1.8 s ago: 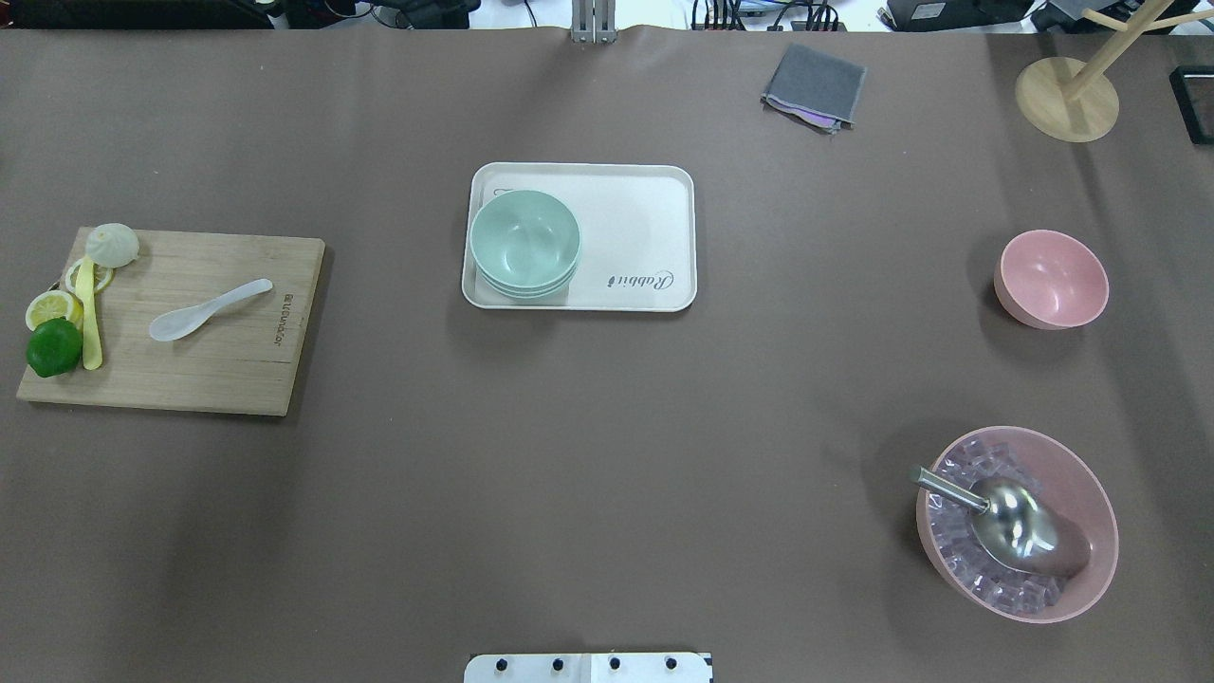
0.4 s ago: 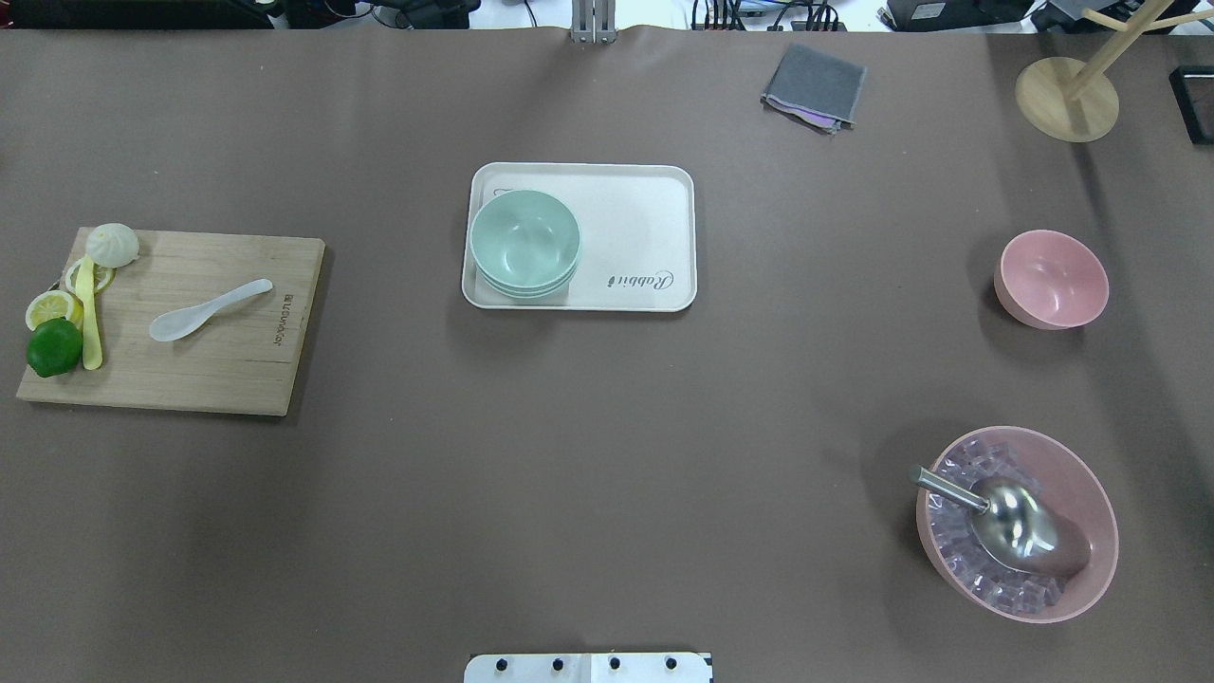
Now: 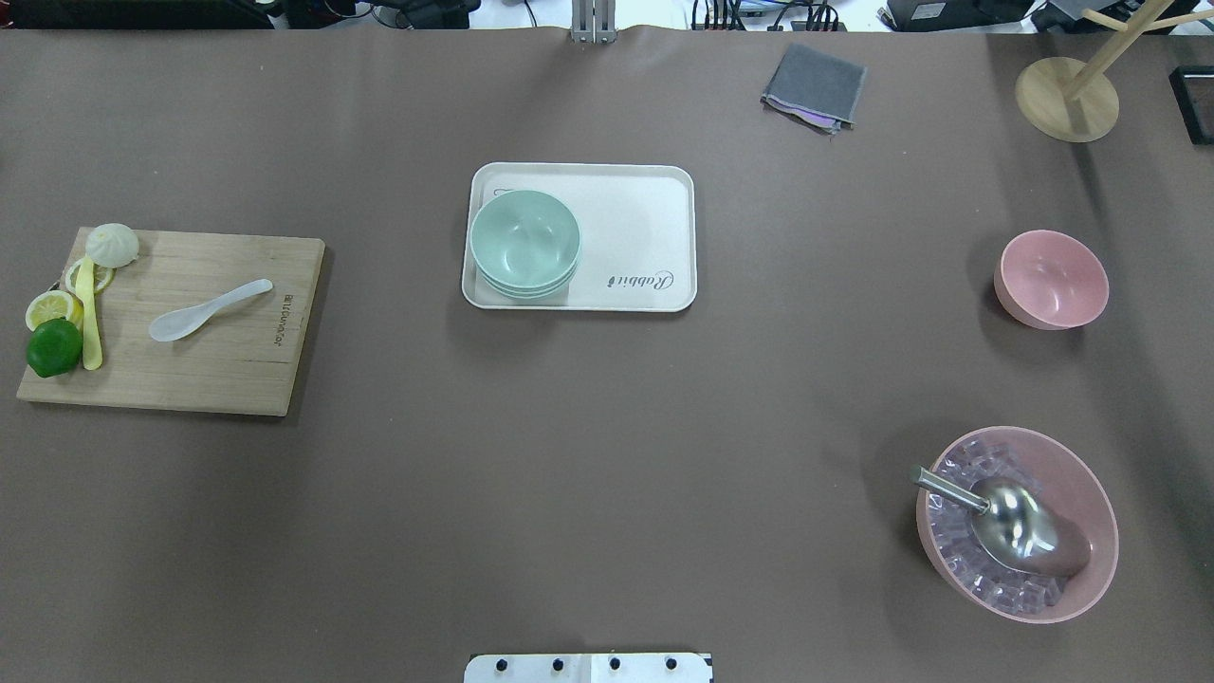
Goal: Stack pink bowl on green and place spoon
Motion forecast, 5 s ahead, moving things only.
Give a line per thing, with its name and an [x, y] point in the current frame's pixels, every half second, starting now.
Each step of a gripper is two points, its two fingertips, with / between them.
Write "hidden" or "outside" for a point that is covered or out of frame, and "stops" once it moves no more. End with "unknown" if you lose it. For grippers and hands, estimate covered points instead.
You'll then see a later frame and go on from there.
white ceramic spoon: [205, 313] [205, 313] [205, 313] [205, 313] [205, 313] [205, 313] [206, 312] [211, 310] [221, 302] [226, 295] [224, 291]
robot's left gripper: outside outside outside [114, 146]/[159, 194] [199, 230]/[239, 269] [226, 274]/[259, 307] [236, 295]/[247, 306] [243, 297]/[245, 300] [253, 291]/[255, 293] [258, 283]/[260, 286] [257, 280]/[259, 283]
robot's right gripper: outside outside outside [1125, 222]/[1199, 211] [1043, 251]/[1115, 245] [1035, 254]/[1107, 248] [1034, 254]/[1106, 248] [1034, 254]/[1106, 248] [1034, 255]/[1106, 248] [1043, 265]/[1115, 260] [1057, 281]/[1117, 279]

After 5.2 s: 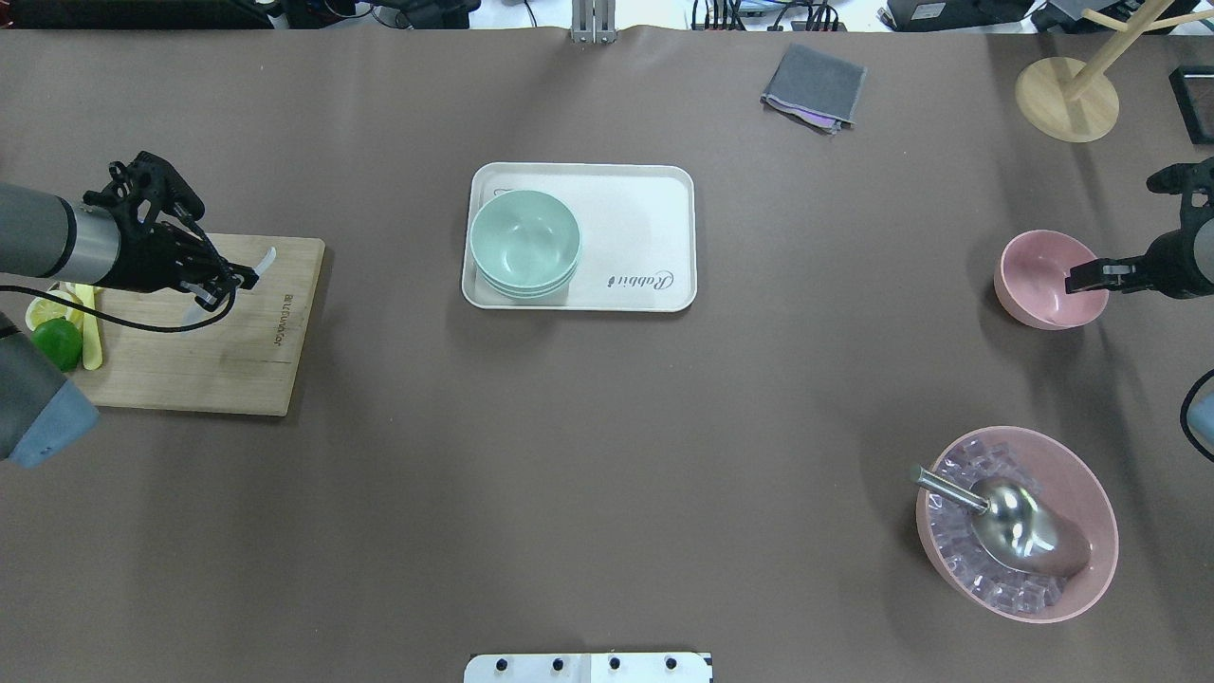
small pink bowl: [1051, 279] [1048, 258] [1036, 233] [945, 172] [838, 141] [682, 169] [578, 193] [526, 207] [520, 224] [519, 233] [519, 235]
robot's right gripper: [1063, 286]/[1115, 285] [1089, 271]/[1096, 271] [1084, 232]/[1087, 233] [1008, 156]/[1011, 156] [836, 147]/[839, 148] [698, 197]/[701, 198] [604, 220]/[607, 222] [575, 227]/[578, 228] [572, 243]/[574, 244] [569, 253]/[572, 255] [568, 254]/[571, 255]

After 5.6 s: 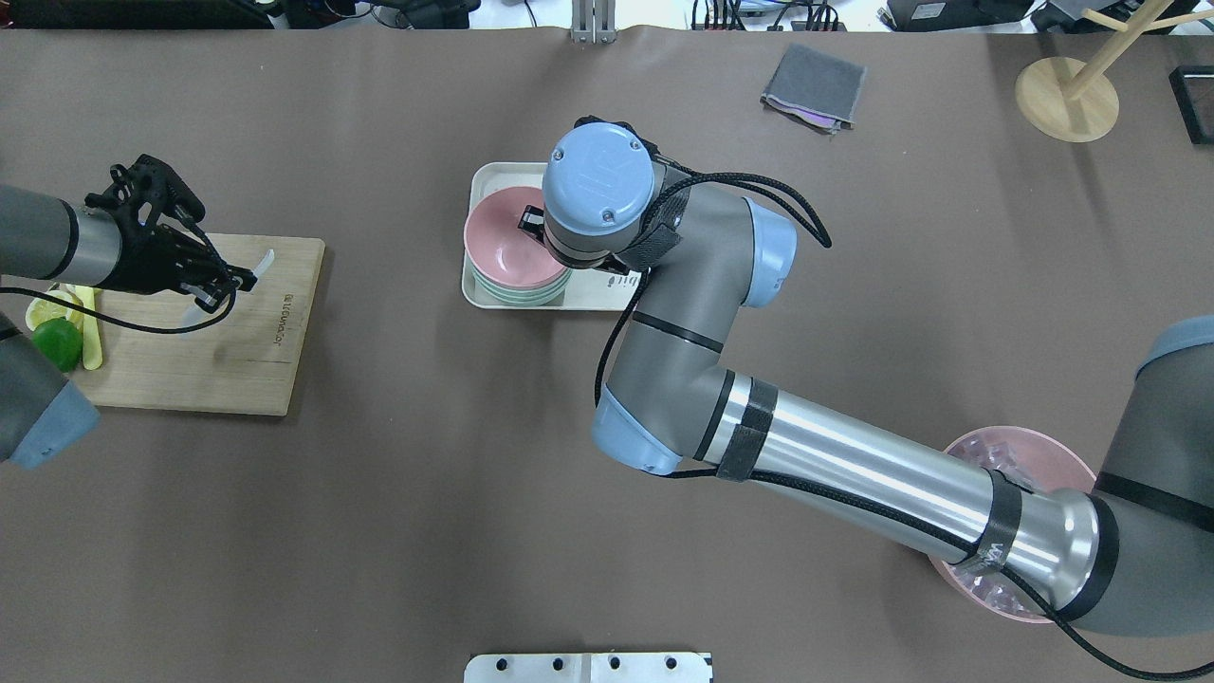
white ceramic spoon: [224, 292] [239, 284] [255, 275] [313, 253] [404, 222] [495, 190] [536, 201] [539, 232] stops
robot's left gripper: [255, 281]/[257, 284] [255, 281]/[257, 284] [265, 275]/[267, 278] [331, 229]/[333, 231] [454, 170]/[457, 172] [548, 147]/[551, 149] [562, 179]/[566, 181] [563, 197]/[569, 201] [547, 189]/[578, 210] [470, 135]/[524, 164] [289, 77]/[338, 106]
robot's right gripper: [571, 255]/[574, 256] [569, 252]/[575, 254] [569, 215]/[613, 233] [667, 174]/[737, 196] [824, 131]/[895, 139] [970, 111]/[1040, 110] [1126, 130]/[1195, 122] [1209, 163]/outside outside outside outside

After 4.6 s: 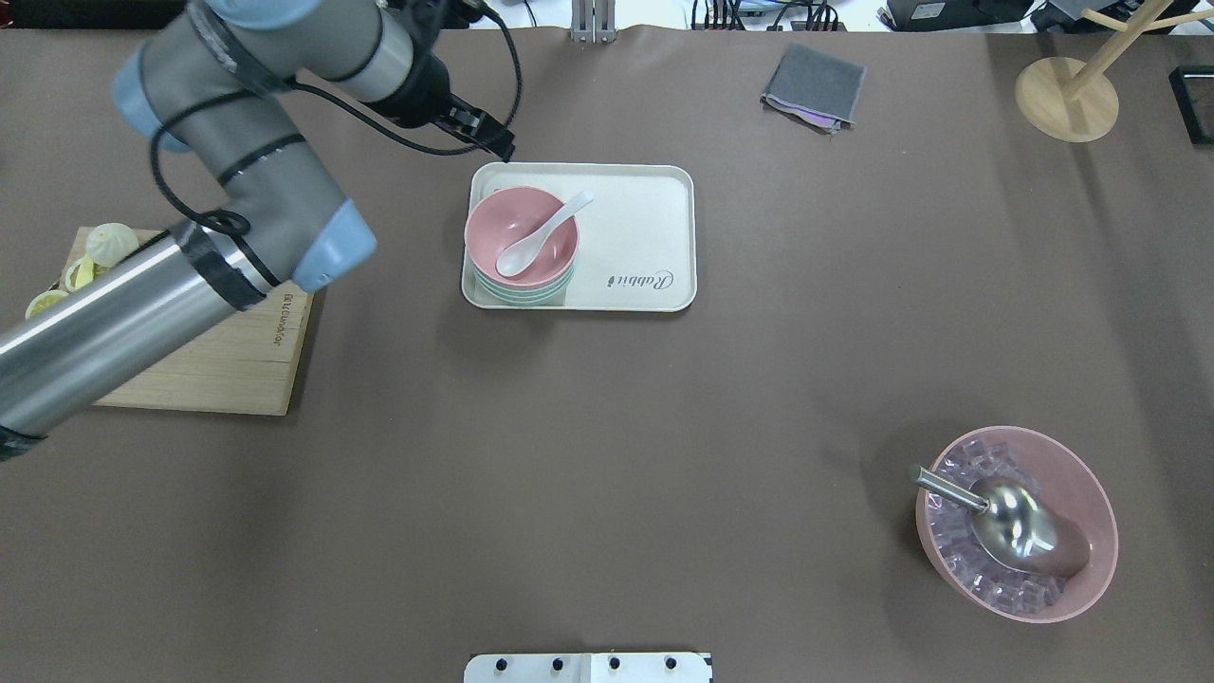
robot's left gripper: [438, 122]/[493, 149] [242, 64]/[289, 95] [10, 19]/[57, 58] outside outside outside outside outside outside stops

